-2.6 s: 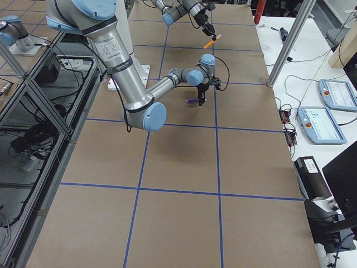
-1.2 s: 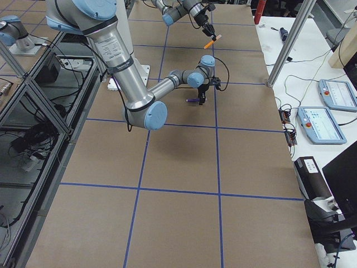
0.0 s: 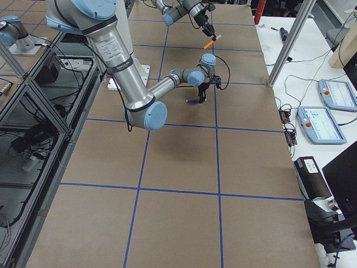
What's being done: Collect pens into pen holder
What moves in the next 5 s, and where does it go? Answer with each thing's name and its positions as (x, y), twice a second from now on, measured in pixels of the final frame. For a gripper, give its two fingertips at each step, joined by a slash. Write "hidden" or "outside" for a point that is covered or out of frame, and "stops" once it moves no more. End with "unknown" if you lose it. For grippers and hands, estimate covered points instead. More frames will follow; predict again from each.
purple pen: (196, 100) (196, 100) (198, 99) (203, 94) (207, 89) (211, 85) (213, 81) (215, 79) (215, 77) (216, 74) (214, 68)
orange pen: (213, 41) (213, 41) (212, 42) (209, 45) (207, 48) hidden hidden hidden (200, 75) stops
robot's left gripper: (217, 41)/(216, 42) (217, 41)/(216, 42) (217, 41)/(216, 42) (217, 41)/(216, 42) (214, 44)/(213, 44) (208, 52)/(207, 53) (211, 58)/(210, 59) (211, 61)/(210, 62) (210, 63)/(209, 64) (211, 58)/(207, 60) (219, 45)/(216, 49)
robot's right gripper: (199, 96)/(201, 103) (199, 98)/(200, 103) (199, 99)/(200, 103) (202, 99)/(202, 101) (209, 89)/(210, 91) (216, 82)/(216, 84) (217, 79)/(218, 81) (218, 78)/(218, 80) (218, 77)/(218, 79) (219, 73)/(220, 75) (221, 62)/(222, 64)

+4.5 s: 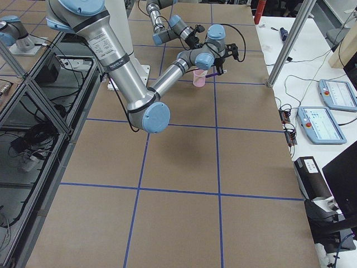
purple pen: (216, 74) (214, 68) (212, 63) (209, 57) (206, 64) (204, 70) (201, 76) stops
robot's left gripper: (211, 58)/(206, 61) (219, 45)/(216, 49) (223, 28)/(222, 33) (223, 26)/(222, 31) (223, 26)/(221, 31) (223, 26)/(221, 32) (223, 26)/(221, 32) (225, 21)/(224, 27) (228, 9)/(224, 16) (219, 1)/(214, 7) outside/(210, 4)
robot's right gripper: (219, 73)/(220, 75) (221, 62)/(222, 65) (217, 55)/(218, 57) (212, 54)/(213, 56) (208, 60)/(209, 62) (207, 61)/(208, 63) (204, 56)/(209, 64) (207, 53)/(212, 63) (216, 61)/(219, 73) (214, 88)/(217, 102) (211, 118)/(214, 133)

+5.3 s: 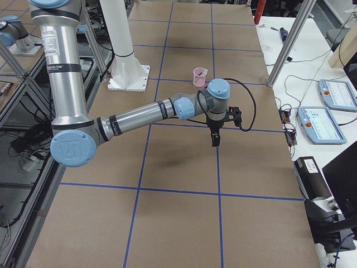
robot's left gripper: outside/(207, 4) outside outside stops
robot's right gripper: (212, 130)/(214, 146) (215, 147)/(216, 164) (214, 150)/(214, 168) (213, 152)/(213, 171) (207, 163)/(208, 182) (206, 167)/(206, 186) (206, 166)/(205, 186) (206, 165)/(205, 185) (205, 166)/(203, 186) (203, 167)/(202, 187) (200, 169)/(198, 189)

